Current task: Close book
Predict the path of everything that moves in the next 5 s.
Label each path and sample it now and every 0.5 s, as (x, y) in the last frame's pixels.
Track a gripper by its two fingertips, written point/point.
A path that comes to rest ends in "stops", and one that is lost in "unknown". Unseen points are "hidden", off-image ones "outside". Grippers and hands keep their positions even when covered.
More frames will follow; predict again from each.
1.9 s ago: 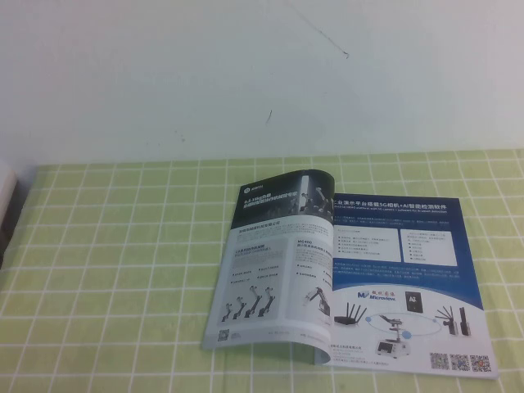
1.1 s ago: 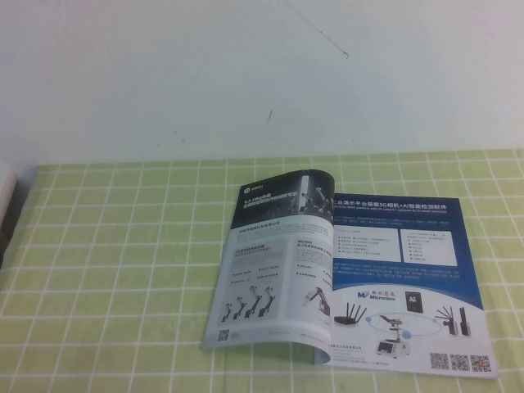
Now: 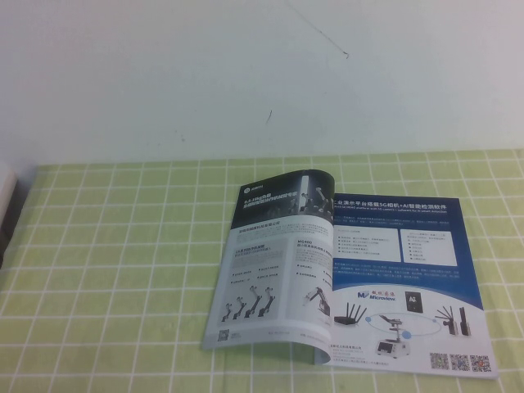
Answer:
left gripper: outside outside outside outside outside outside outside (70, 239)/(77, 246) (112, 227)/(118, 233) (152, 216)/(157, 222) (226, 239)/(228, 250)
right gripper: outside outside outside outside outside outside outside (455, 317)/(453, 309) (453, 323)/(452, 314) (451, 329)/(450, 319) (451, 329)/(450, 319)

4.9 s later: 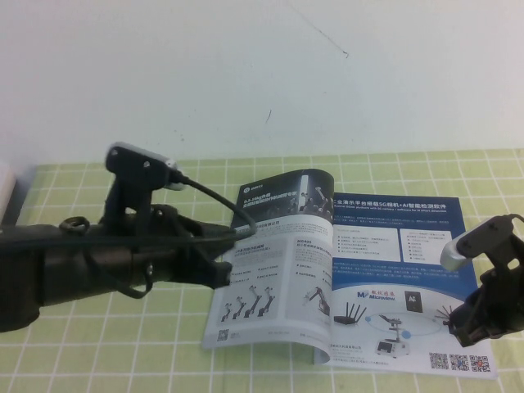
robotics magazine: (350, 276) (350, 276) (350, 276) (367, 279) (385, 282) (400, 285) stops
left gripper: (231, 229)/(234, 240) (209, 278)/(206, 288) (241, 252)/(237, 263) (254, 228)/(249, 239) (267, 203)/(260, 215) (257, 169)/(251, 181) (161, 132)/(164, 140) (105, 224)/(116, 229) (111, 260)/(122, 265) outside outside

